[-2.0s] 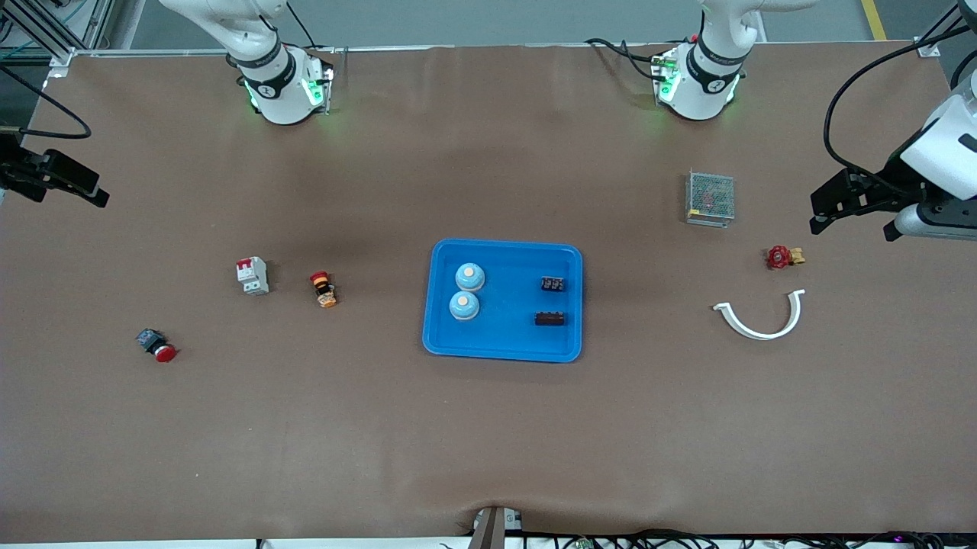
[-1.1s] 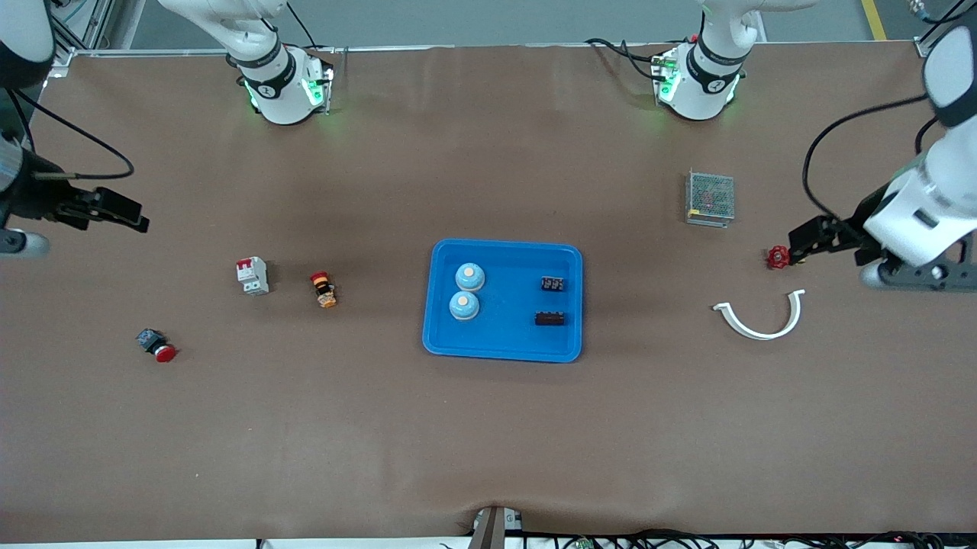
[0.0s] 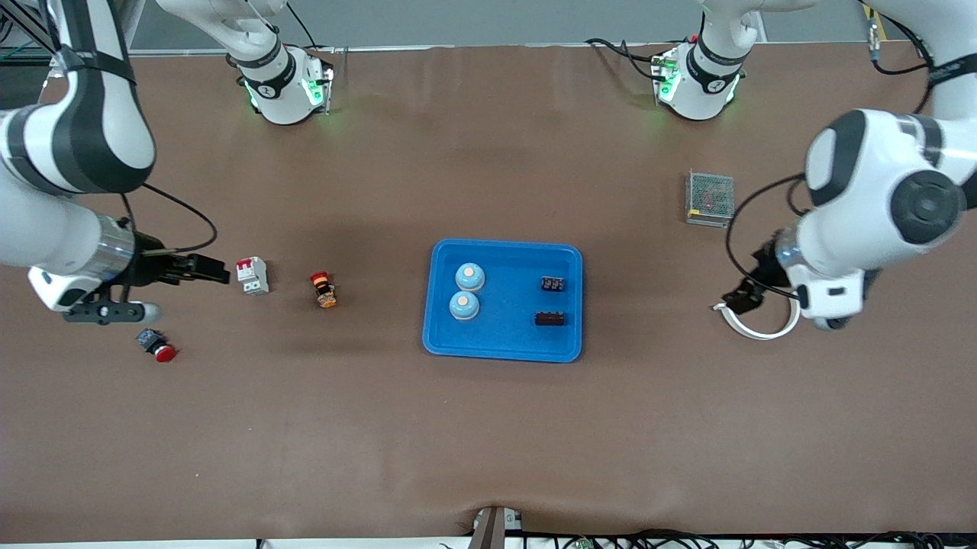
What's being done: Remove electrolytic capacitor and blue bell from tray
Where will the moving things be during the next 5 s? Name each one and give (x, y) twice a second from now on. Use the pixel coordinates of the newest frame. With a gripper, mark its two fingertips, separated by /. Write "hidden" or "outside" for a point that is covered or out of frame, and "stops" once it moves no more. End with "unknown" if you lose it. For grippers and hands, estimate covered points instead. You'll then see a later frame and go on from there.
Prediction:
robot's left gripper: (727, 299)/(753, 259) (654, 246)/(666, 206) (600, 239)/(606, 204) (576, 269)/(583, 232) (564, 301)/(567, 264) (550, 302)/(554, 265) (550, 303)/(554, 267) (543, 298)/(546, 277) (542, 294)/(544, 281) (555, 297)/(557, 283) (566, 288)/(570, 274)
robot's right gripper: (182, 280)/(228, 279) (304, 287)/(349, 293) (375, 300)/(416, 309) (409, 309)/(449, 317) (424, 306)/(464, 312) (432, 309)/(472, 313) (438, 311)/(477, 313) (445, 309)/(484, 310) stops

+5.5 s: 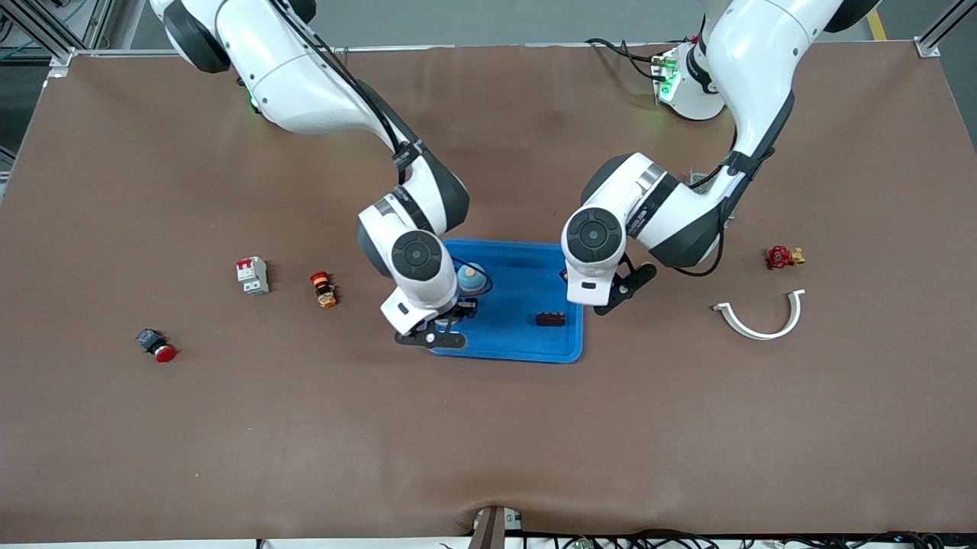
light blue bell: hidden hidden hidden (212, 361) (176, 348) (156, 334) (167, 320) (177, 315) (184, 312) stops
short black capacitor: hidden hidden hidden hidden (748, 261) (745, 268) (741, 272) (748, 283) (756, 288) hidden hidden
robot's left gripper: (586, 265)/(598, 255) (637, 252)/(652, 247) (691, 242)/(708, 240) (727, 245)/(744, 245) (743, 250)/(759, 252) (735, 260)/(749, 262) (731, 266)/(745, 268) (738, 279)/(753, 281) (750, 283)/(764, 286) (751, 283)/(766, 286) (743, 278)/(781, 284)
robot's right gripper: (431, 315)/(459, 316) (356, 338)/(386, 333) (276, 362)/(306, 349) (197, 373)/(224, 354) (161, 361)/(185, 340) (144, 345)/(167, 323) (156, 331)/(177, 310) (170, 325)/(190, 305) (174, 323)/(194, 304) stops

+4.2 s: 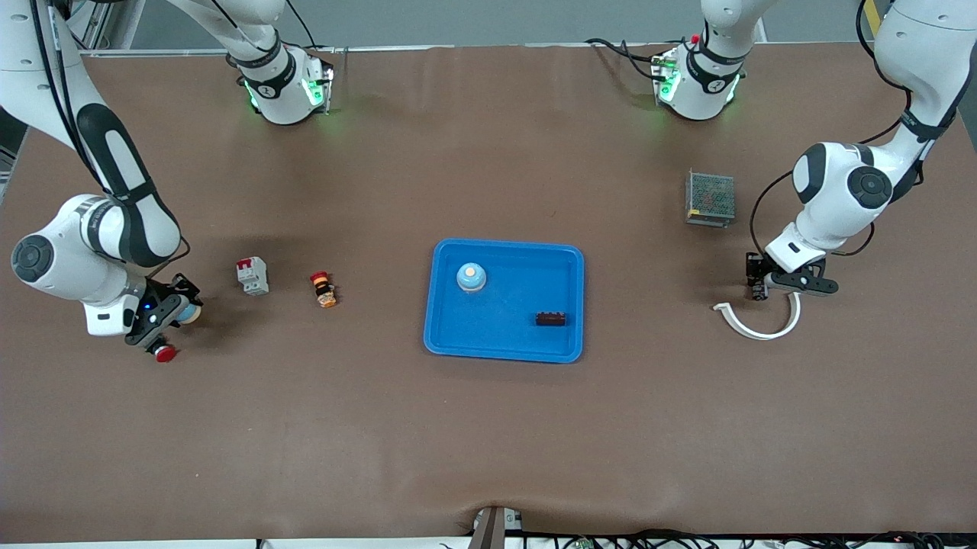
robot's left gripper: (751, 283)/(765, 286) (748, 282)/(770, 286) (744, 274)/(783, 278) (724, 275)/(764, 267) (690, 283)/(719, 257) (653, 291)/(666, 255) (618, 292)/(623, 254) (593, 308)/(592, 271) (571, 314)/(572, 278) (569, 326)/(569, 289) (557, 327)/(562, 291)
robot's right gripper: (177, 323)/(197, 303) (179, 323)/(199, 304) (180, 324)/(200, 305) (179, 325)/(202, 304) (173, 331)/(204, 303) (184, 342)/(223, 316) (247, 328)/(290, 313) (310, 306)/(353, 304) (378, 283)/(421, 290) (424, 268)/(464, 277) (437, 270)/(476, 278)

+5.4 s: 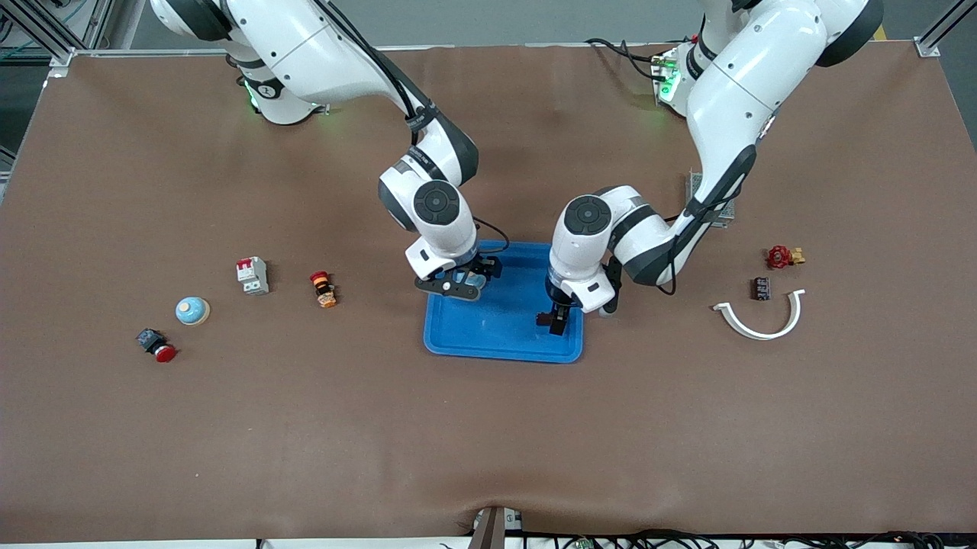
light blue bell: (470, 276) (470, 276) (470, 276) hidden hidden hidden (341, 305) (270, 326) (247, 338) (254, 336) (272, 325)
robot's left gripper: (555, 329)/(561, 293) (552, 332)/(559, 297) (553, 329)/(559, 307) (554, 325)/(558, 312) (561, 325)/(564, 312) (569, 315)/(573, 302) (594, 304)/(602, 291) (645, 308)/(658, 299) (682, 309)/(698, 305) (714, 314)/(730, 314) (764, 341)/(780, 343)
robot's right gripper: (449, 269)/(487, 276) (452, 274)/(489, 281) (451, 275)/(488, 282) (456, 278)/(484, 283) (458, 282)/(485, 286) (421, 282)/(452, 290) (324, 307)/(359, 303) (250, 332)/(284, 318) (226, 352)/(257, 334) (246, 346)/(274, 330) (263, 331)/(288, 316)

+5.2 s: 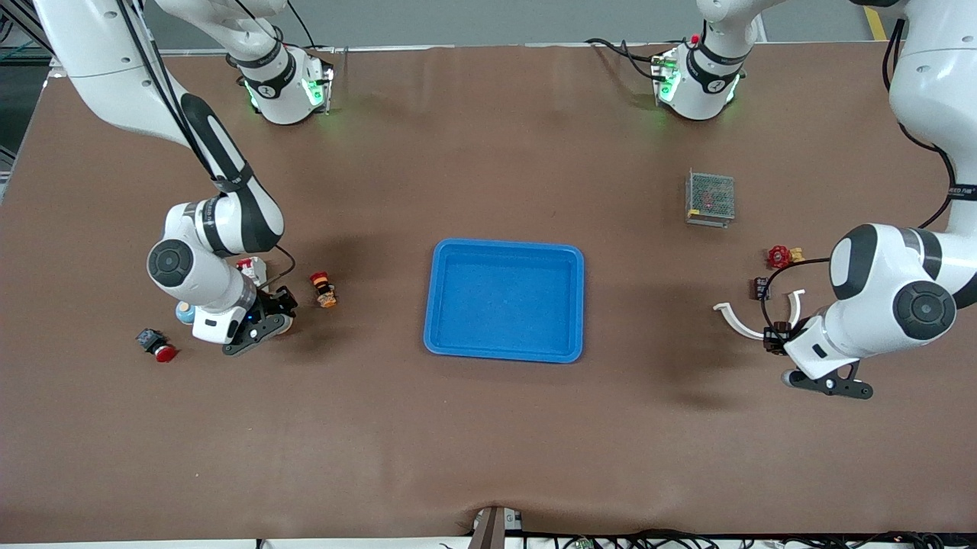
robot's left gripper: (771, 348)/(787, 351) (775, 374)/(792, 378) (773, 394)/(790, 397) (781, 398)/(798, 400) (781, 399)/(797, 400) (767, 396)/(782, 397) (761, 393)/(783, 395) (756, 387)/(800, 390) (757, 373)/(803, 374) (721, 365)/(767, 362) (694, 368)/(741, 359)
robot's right gripper: (264, 329)/(290, 314) (265, 329)/(291, 315) (266, 330)/(292, 315) (270, 328)/(295, 314) (265, 330)/(298, 311) (247, 325)/(285, 307) (213, 297)/(259, 282) (154, 201)/(215, 194) (50, 143)/(117, 143) (12, 144)/(80, 143) (11, 147)/(79, 146)

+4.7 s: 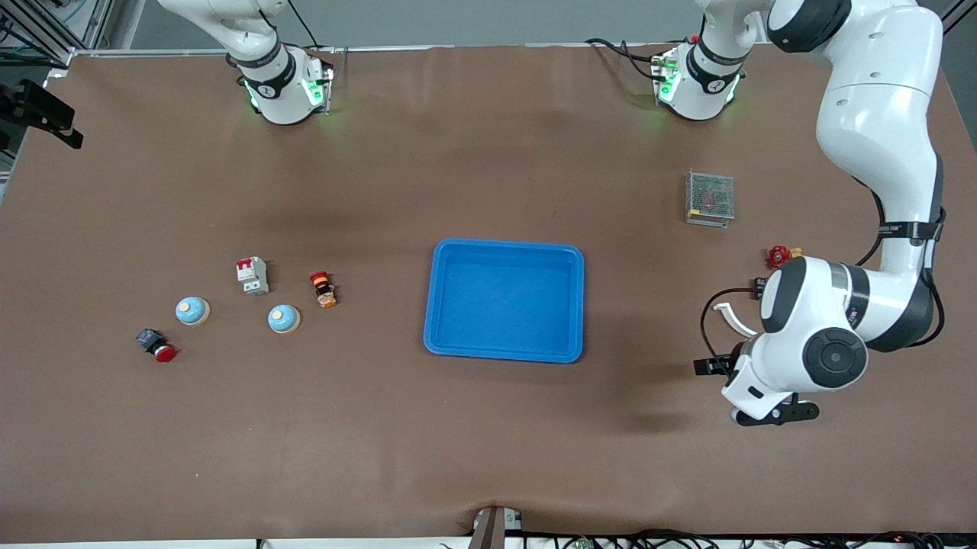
robot's left gripper: (705, 366)/(752, 360) (690, 368)/(735, 357) (696, 361)/(742, 351) (785, 312)/(840, 303) (845, 251)/(909, 244) (835, 215)/(896, 210) (826, 187)/(886, 185) (831, 181)/(892, 182) (838, 191)/(902, 193) (844, 192)/(908, 196) (867, 222)/(936, 225)
robot's right gripper: (12, 145)/(80, 144) (11, 150)/(79, 150) (7, 165)/(75, 164) outside/(67, 166) stops

